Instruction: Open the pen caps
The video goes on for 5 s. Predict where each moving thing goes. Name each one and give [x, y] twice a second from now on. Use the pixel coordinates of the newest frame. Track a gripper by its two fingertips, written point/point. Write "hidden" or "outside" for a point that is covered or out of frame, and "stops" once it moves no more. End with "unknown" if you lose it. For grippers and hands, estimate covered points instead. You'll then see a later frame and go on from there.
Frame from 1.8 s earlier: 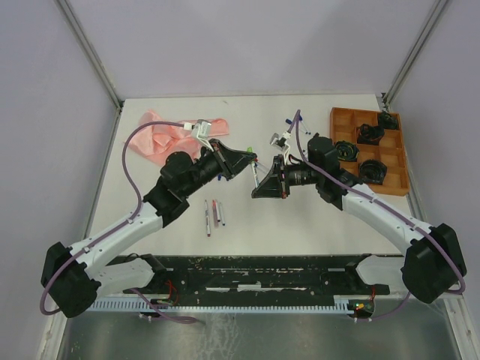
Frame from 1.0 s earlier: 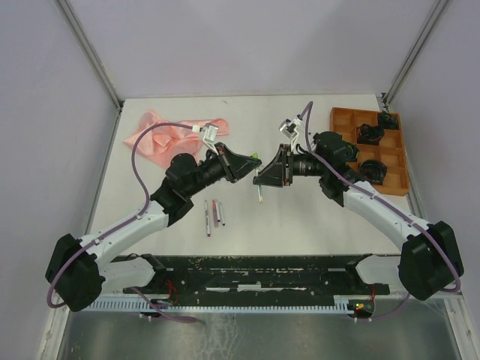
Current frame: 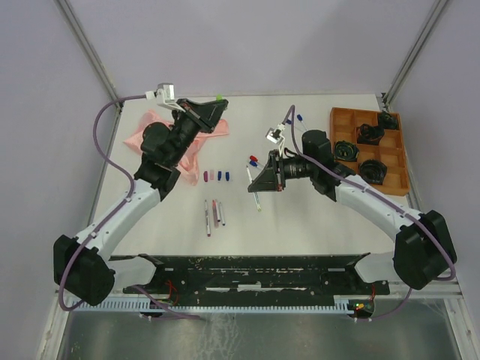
white pen with green end: [253, 188] [265, 184] [268, 180] [269, 179] [269, 179] [269, 179] [267, 178] [258, 188] [250, 197] [248, 196] [240, 201]
green pen cap: [220, 101] hidden hidden hidden hidden [235, 175] stops
robot's left gripper: [225, 100]/[225, 100] [231, 163]/[231, 163] [237, 167]/[237, 167] [234, 172]/[234, 172] [232, 175]/[235, 175] [231, 174]/[236, 173] [223, 169]/[229, 168] [198, 189]/[215, 187] [190, 199]/[209, 197] [187, 200]/[205, 199] [187, 202]/[205, 200]
robot's right gripper: [249, 188]/[249, 188] [261, 182]/[261, 182] [264, 179]/[264, 179] [265, 178]/[265, 178] [265, 178]/[265, 178] [265, 178]/[265, 178] [263, 177]/[263, 177] [255, 185]/[255, 185] [246, 199]/[246, 199] [246, 195]/[246, 195] [238, 199]/[238, 199]

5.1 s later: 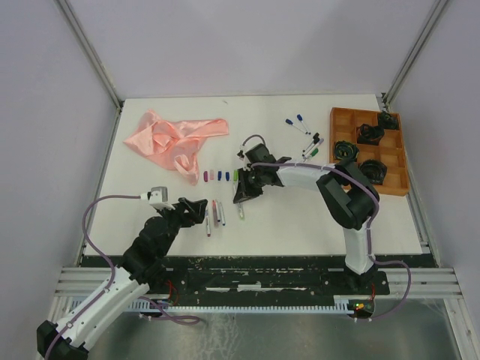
white pen with green end: [239, 202] [233, 207] [230, 209] stops
robot's right gripper: [236, 201]/[237, 201] [231, 207]/[235, 207] [229, 205]/[236, 205] [230, 205]/[236, 204] [240, 177]/[245, 175] [264, 169]/[268, 167] [266, 174]/[269, 171] [267, 176]/[271, 173] [267, 176]/[269, 175] [271, 180]/[272, 178] [268, 180]/[271, 177]

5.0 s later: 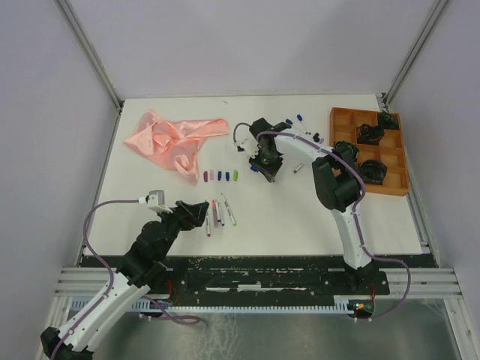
white pen with blue end: [264, 175] [262, 177] [259, 180] [262, 181] [263, 175] [258, 179] [256, 181] [256, 182] stops
robot's left gripper: [191, 205]/[206, 202] [193, 205]/[208, 202] [203, 201]/[215, 201] [212, 188]/[220, 194] [237, 166]/[238, 176] [247, 158]/[250, 164] [253, 162]/[255, 164] [255, 164]/[255, 165] [259, 167]/[260, 168] [257, 165]/[259, 167] [256, 163]/[258, 166]
robot's right gripper: [269, 181]/[272, 177] [263, 180]/[265, 178] [263, 186]/[263, 186] [261, 180]/[261, 180] [264, 178]/[264, 178] [259, 182]/[259, 182] [257, 185]/[257, 185] [256, 187]/[256, 186] [253, 193]/[252, 187] [251, 191]/[251, 191] [251, 192]/[251, 192]

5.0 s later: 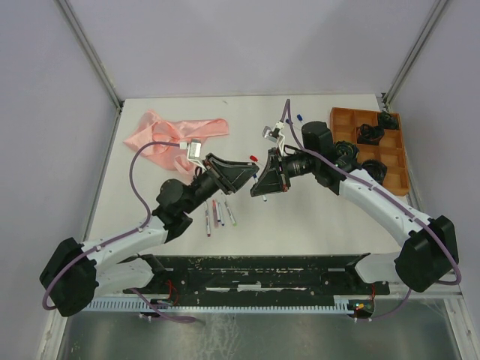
white pen with blue end: [258, 184] [258, 184] [257, 185] [254, 186] [259, 188] [272, 180] [278, 175] stops
blue pen cap: hidden hidden hidden [221, 102] hidden hidden hidden hidden hidden hidden [245, 175]
robot's left gripper: [255, 164]/[258, 166] [258, 164]/[260, 166] [261, 165]/[261, 165] [244, 122]/[245, 123] [218, 109]/[219, 109] [230, 166]/[231, 165] [248, 166]/[249, 165] [245, 169]/[247, 169] stops
robot's right gripper: [251, 192]/[251, 192] [251, 192]/[251, 192] [251, 192]/[251, 192] [246, 182]/[246, 182] [251, 195]/[251, 195] [265, 183]/[265, 183] [271, 178]/[271, 178] stops

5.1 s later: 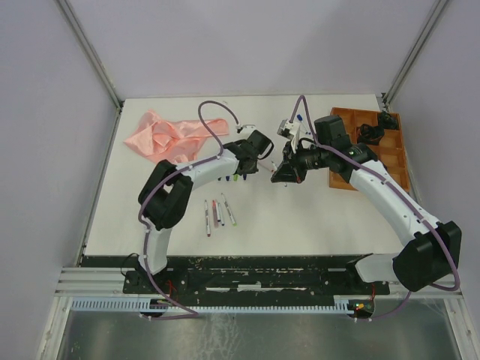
white pen with blue end: [279, 174] [275, 176] [256, 189] [247, 204] [247, 205] [245, 207] [241, 209] [238, 211] stops
robot's left gripper: [243, 168]/[247, 168] [230, 173]/[236, 172] [205, 189]/[214, 189] [194, 194]/[203, 194] [193, 197]/[202, 196] [193, 197]/[202, 196] [194, 197]/[202, 196] [195, 197]/[204, 196] [198, 200]/[212, 200] [202, 204]/[216, 204] [202, 204]/[216, 205]
robot's right gripper: [273, 177]/[273, 177] [268, 180]/[268, 180] [250, 193]/[250, 193] [246, 208]/[246, 208] [246, 209]/[248, 208] [244, 210]/[250, 208] [241, 204]/[247, 201] [264, 185]/[271, 179] [264, 171]/[271, 161] [266, 168]/[271, 161] [265, 171]/[269, 166]

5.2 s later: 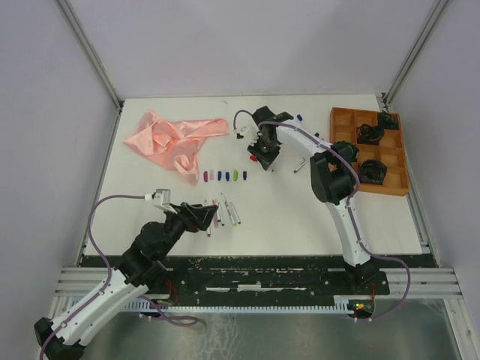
white pen with red cap: [262, 164] [263, 165] [264, 163] [256, 162] [252, 165] [249, 172] [248, 175] [250, 175] stops
robot's left gripper: [202, 204]/[216, 205] [205, 205]/[218, 207] [217, 197]/[227, 203] [238, 171]/[245, 180] [246, 151]/[251, 157] [248, 152]/[249, 153] [251, 156]/[251, 157] [253, 156]/[254, 156] [248, 160]/[252, 163] stops
robot's right gripper: [265, 169]/[267, 166] [269, 167]/[269, 167] [269, 169]/[269, 169] [259, 169]/[259, 169] [255, 174]/[255, 174] [252, 181]/[252, 181] stops

